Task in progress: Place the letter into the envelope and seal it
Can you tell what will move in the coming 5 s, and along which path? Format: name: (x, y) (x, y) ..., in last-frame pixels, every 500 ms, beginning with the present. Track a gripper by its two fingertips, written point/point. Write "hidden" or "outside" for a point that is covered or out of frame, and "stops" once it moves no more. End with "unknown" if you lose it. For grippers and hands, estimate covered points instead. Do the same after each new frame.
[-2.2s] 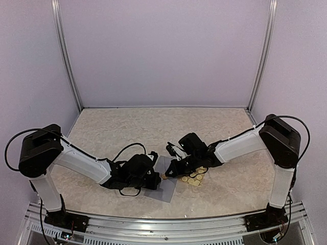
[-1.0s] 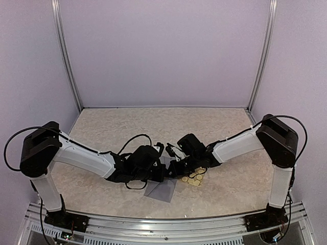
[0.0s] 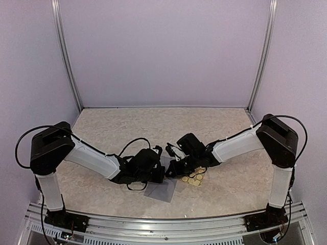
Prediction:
robot's left gripper: (164, 174)/(164, 174) (164, 174)/(164, 174) (164, 174)/(164, 174) (164, 174)/(165, 174) (164, 173)/(165, 174) (156, 174)/(159, 174) (162, 171)/(163, 171) (164, 174)/(164, 174) stops
robot's right gripper: (166, 175)/(166, 175) (166, 173)/(170, 172) (166, 172)/(166, 172) (166, 176)/(166, 176) (166, 176)/(166, 176) (166, 175)/(166, 175) (166, 175)/(166, 175) (166, 175)/(167, 175) (167, 173)/(167, 173) (169, 171)/(169, 171) (173, 168)/(173, 168)

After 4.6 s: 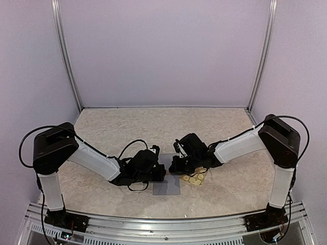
robot's left gripper: (164, 173)/(164, 173) (160, 175)/(160, 175) (154, 175)/(155, 175) (158, 173)/(158, 173) (160, 172)/(161, 172) (165, 172)/(165, 172) stops

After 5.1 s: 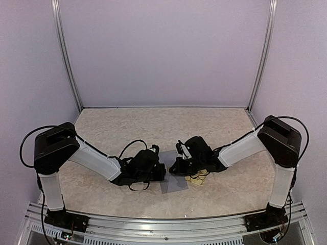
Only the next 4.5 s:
robot's left gripper: (164, 172)/(164, 172) (164, 172)/(164, 172) (163, 172)/(163, 172) (163, 172)/(163, 172) (163, 173)/(163, 173) (163, 173)/(163, 173) (158, 173)/(161, 173) (130, 142)/(148, 141) (61, 131)/(77, 122) (60, 141)/(77, 135)
robot's right gripper: (171, 172)/(171, 172) (175, 172)/(175, 172) (172, 170)/(172, 170) (168, 169)/(168, 169) (169, 167)/(169, 167) (169, 165)/(170, 165) (173, 162)/(175, 162) (182, 140)/(197, 139) (233, 129)/(249, 131) (245, 130)/(261, 131)

